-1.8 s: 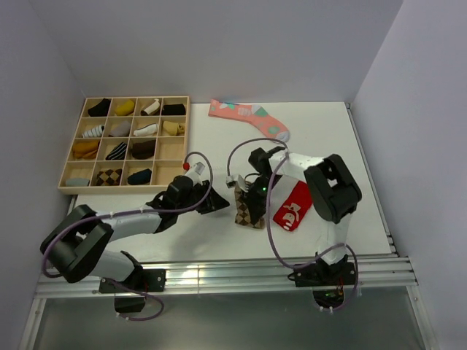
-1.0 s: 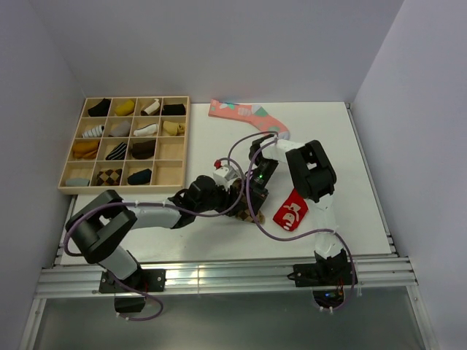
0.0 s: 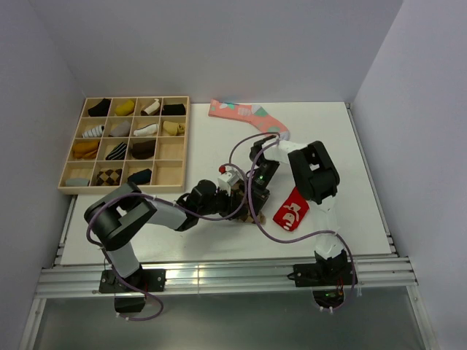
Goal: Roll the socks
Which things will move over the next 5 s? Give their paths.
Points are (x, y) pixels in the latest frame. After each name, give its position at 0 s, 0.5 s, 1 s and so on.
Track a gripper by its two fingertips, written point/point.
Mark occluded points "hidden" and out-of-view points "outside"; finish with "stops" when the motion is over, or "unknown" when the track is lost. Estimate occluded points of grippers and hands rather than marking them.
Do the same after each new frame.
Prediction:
brown argyle sock: (248, 205) (249, 204) (249, 205) (250, 206) (249, 208) (248, 208) (246, 210) (245, 213) stops
robot's left gripper: (246, 211)/(247, 211) (249, 212)/(249, 212) (249, 212)/(249, 212) (249, 215)/(249, 215) (249, 218)/(249, 218) (249, 217)/(249, 217) (241, 215)/(243, 215) (222, 216)/(226, 216) (218, 220)/(222, 220) (232, 211)/(240, 215) (236, 216)/(244, 221)
robot's right gripper: (253, 217)/(254, 216) (255, 206)/(258, 200) (269, 201)/(273, 193) (263, 220)/(263, 206) (258, 232)/(255, 218) (255, 226)/(253, 215) (249, 222)/(248, 218) (250, 226)/(249, 221) stops

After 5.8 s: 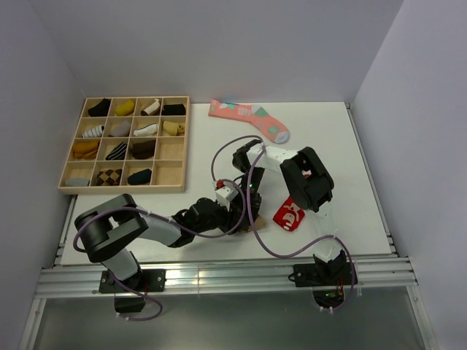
robot's left gripper: (244, 220)/(247, 222) (243, 219)/(245, 221) (243, 219)/(245, 220) (246, 221)/(248, 220) (246, 224)/(248, 223) (245, 225)/(247, 224) (239, 220)/(240, 220) (221, 217)/(226, 216) (209, 218)/(212, 218) (217, 225)/(223, 227) (229, 219)/(237, 222)
robot's right gripper: (250, 225)/(250, 223) (251, 218)/(251, 213) (264, 206)/(264, 198) (265, 222)/(264, 208) (259, 232)/(257, 217) (256, 230)/(254, 219) (253, 225)/(252, 220) (255, 227)/(254, 222) (253, 226)/(252, 221) stops

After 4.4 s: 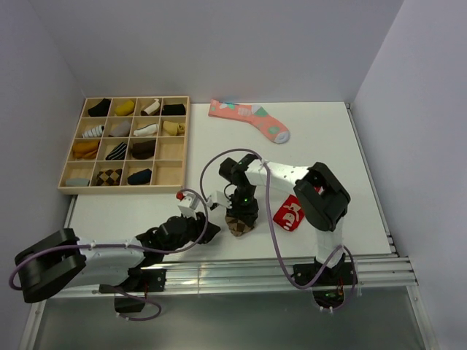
brown argyle sock: (241, 222) (241, 223) (242, 224) (245, 225) (246, 225) (247, 225) (246, 224) (247, 224) (248, 222) (250, 220) (251, 218)
robot's left gripper: (214, 225)/(219, 227) (228, 218)/(236, 221) (231, 218)/(239, 222) (235, 220)/(241, 222) (235, 224)/(236, 224) (231, 221)/(238, 224) (239, 220)/(248, 225) (246, 223)/(246, 223) (246, 221)/(246, 221) (247, 218)/(247, 218) (249, 215)/(249, 215)
robot's right gripper: (250, 226)/(249, 222) (250, 227)/(250, 223) (251, 228)/(251, 224) (255, 229)/(255, 225) (255, 229)/(256, 226) (254, 230)/(255, 226) (254, 229)/(254, 226) (253, 230)/(255, 224) (251, 210)/(256, 201) (264, 209)/(268, 197) (266, 221)/(266, 204)

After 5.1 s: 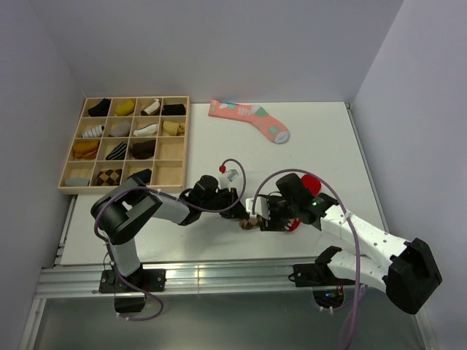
brown argyle sock: (251, 218) (249, 217) (247, 216) (245, 215) (243, 215) (239, 215) (238, 215) (237, 215) (238, 215) (239, 214) (241, 204)
robot's left gripper: (249, 216)/(249, 216) (249, 216)/(249, 216) (249, 214)/(249, 214) (238, 212)/(243, 210) (221, 221)/(228, 213) (229, 223)/(234, 212) (234, 223)/(238, 211) (239, 219)/(242, 207) (242, 218)/(245, 207) (244, 216)/(247, 208) (237, 205)/(241, 198)
robot's right gripper: (264, 226)/(263, 208) (260, 230)/(257, 213) (257, 223)/(255, 213) (253, 220)/(252, 211) (250, 218)/(250, 208) (248, 217)/(249, 208) (247, 217)/(248, 208) (248, 218)/(249, 209) (248, 220)/(249, 211) (250, 220)/(251, 212) (261, 217)/(266, 199)

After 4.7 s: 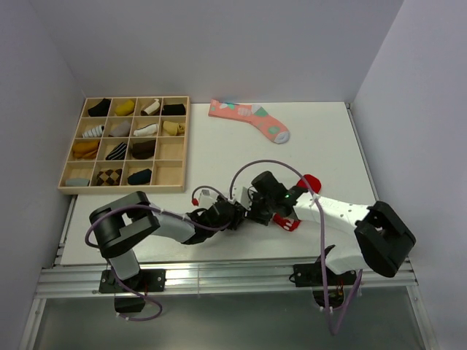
brown argyle sock: (240, 213) (241, 197) (229, 170) (187, 136) (180, 144) (172, 149) stops
robot's left gripper: (245, 214)/(248, 206) (235, 203)/(240, 196) (225, 172)/(231, 166) (181, 137)/(185, 130) (173, 146)/(176, 141) (168, 150)/(172, 144) (168, 152)/(172, 146) (168, 151)/(173, 145) (167, 152)/(171, 146) (164, 156)/(171, 146) (162, 157)/(172, 145)
robot's right gripper: (253, 220)/(255, 208) (264, 207)/(271, 189) (275, 188)/(286, 171) (277, 185)/(288, 169) (277, 186)/(288, 170) (277, 188)/(287, 173) (276, 190)/(286, 175) (276, 191)/(287, 176) stops

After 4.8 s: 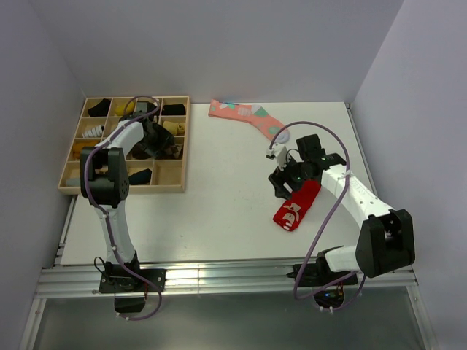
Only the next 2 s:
robot's left gripper: (163, 157)/(172, 145) (160, 158)/(172, 144) (156, 155)/(169, 140) (173, 146)/(195, 135) (211, 150)/(234, 150)
robot's right gripper: (276, 195)/(285, 180) (276, 194)/(285, 179) (276, 193)/(285, 178) (276, 182)/(288, 167) (283, 171)/(301, 155)

